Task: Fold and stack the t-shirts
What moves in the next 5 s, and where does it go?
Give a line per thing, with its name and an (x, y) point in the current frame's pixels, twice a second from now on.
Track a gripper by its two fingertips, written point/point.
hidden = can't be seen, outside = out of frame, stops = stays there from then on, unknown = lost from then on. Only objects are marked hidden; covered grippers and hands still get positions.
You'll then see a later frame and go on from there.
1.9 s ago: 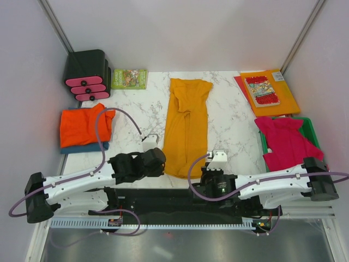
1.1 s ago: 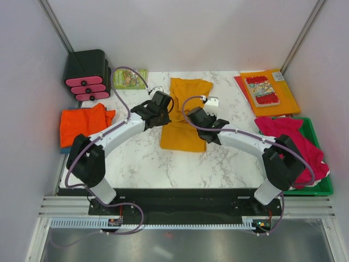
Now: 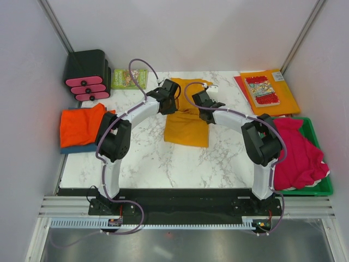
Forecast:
mustard yellow t-shirt: (188, 112) (188, 112) (188, 112) (187, 114) (187, 124) (186, 124) (188, 122) (191, 118) stops
robot's left gripper: (172, 112)/(172, 112) (168, 113)/(173, 112) (169, 123)/(170, 123) (170, 140)/(170, 140) (164, 149)/(171, 149) (168, 148)/(170, 147) (167, 150)/(170, 150) (169, 150)/(171, 150) (164, 148)/(171, 147) (165, 148)/(174, 147) (166, 147)/(169, 146)
robot's right gripper: (209, 114)/(209, 114) (203, 111)/(210, 112) (199, 122)/(199, 122) (200, 138)/(200, 138) (201, 146)/(205, 146) (189, 127)/(189, 127) (188, 128)/(188, 128) (195, 110)/(195, 110) (198, 115)/(209, 115) (205, 133)/(216, 134) (202, 136)/(213, 137)

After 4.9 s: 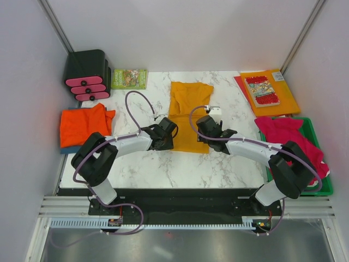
mustard yellow t-shirt: (189, 117) (189, 117) (189, 117) (188, 120) (188, 127) (184, 134) (183, 131) (184, 129) (184, 127) (184, 123) (183, 123)
robot's left gripper: (165, 147)/(171, 146) (168, 146)/(168, 146) (168, 146)/(168, 146) (168, 146)/(168, 146) (167, 157)/(167, 157) (165, 167)/(165, 167) (166, 145)/(166, 145) (165, 126)/(165, 126) (166, 111)/(166, 111) (168, 108)/(168, 108) (160, 105)/(169, 102)
robot's right gripper: (201, 135)/(212, 135) (206, 143)/(216, 144) (201, 150)/(209, 151) (203, 150)/(204, 150) (205, 162)/(205, 162) (207, 167)/(207, 167) (205, 145)/(205, 145) (209, 126)/(209, 126) (204, 110)/(204, 110) (203, 107)/(203, 107) (196, 99)/(204, 100)

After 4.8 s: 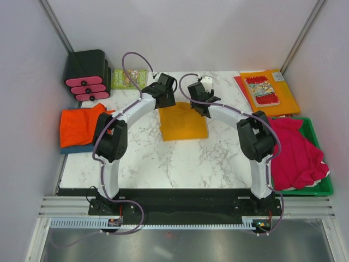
mustard yellow t-shirt: (183, 122) (184, 124) (184, 128) stops
robot's left gripper: (162, 105)/(171, 103) (170, 118)/(171, 118) (172, 138)/(172, 138) (169, 129)/(175, 128) (170, 126)/(176, 125) (167, 129)/(174, 128) (150, 129)/(159, 128) (123, 123)/(133, 123) (111, 125)/(127, 124) (112, 123)/(129, 123) (113, 123)/(130, 123)
robot's right gripper: (196, 103)/(207, 104) (196, 113)/(196, 113) (197, 133)/(197, 133) (193, 120)/(197, 120) (198, 115)/(198, 115) (198, 108)/(202, 108) (212, 108)/(220, 109) (213, 122)/(221, 122) (206, 131)/(214, 131) (201, 132)/(208, 131) (197, 120)/(204, 120)

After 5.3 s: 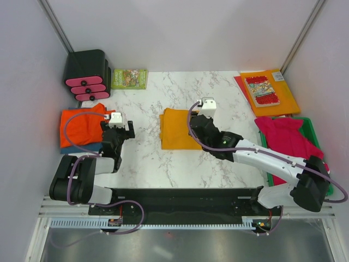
mustard yellow t-shirt: (184, 129) (184, 129) (184, 129) (184, 129) (184, 129) (184, 129) (184, 129) (181, 130) (171, 129) (149, 122) (111, 113)
robot's left gripper: (114, 123)/(131, 123) (124, 108)/(140, 109) (134, 135)/(149, 137) (144, 132)/(151, 133) (151, 130)/(162, 130) (158, 130)/(168, 130) (163, 131)/(168, 130) (165, 134)/(165, 134) (156, 128)/(156, 128) (135, 115)/(135, 115) (105, 105)/(105, 105)
robot's right gripper: (191, 122)/(199, 122) (173, 123)/(180, 122) (171, 119)/(178, 118) (190, 119)/(190, 119) (187, 126)/(187, 126) (186, 127)/(186, 127) (186, 127)/(186, 127) (185, 127)/(185, 127) (181, 122)/(181, 122) (187, 120)/(188, 120) (194, 130)/(195, 130)

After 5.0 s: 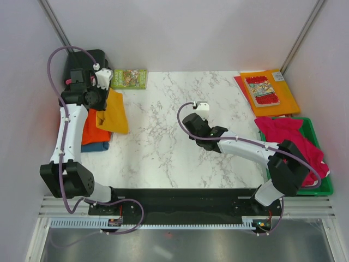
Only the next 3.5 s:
mustard yellow t-shirt: (112, 113) (97, 111) (92, 117) (86, 122) (82, 122) (82, 124) (85, 126) (86, 126)
robot's left gripper: (106, 105)/(106, 105) (87, 106)/(87, 106) (76, 116)/(76, 116) (63, 123)/(63, 123) (58, 125)/(62, 125) (58, 112)/(75, 111) (94, 127)/(106, 124) (89, 100)/(107, 104)
robot's right gripper: (194, 130)/(195, 130) (193, 131)/(194, 131) (193, 133)/(195, 133) (194, 135)/(196, 135) (193, 139)/(194, 139) (189, 139)/(190, 139) (186, 137)/(188, 137) (182, 141)/(183, 140)

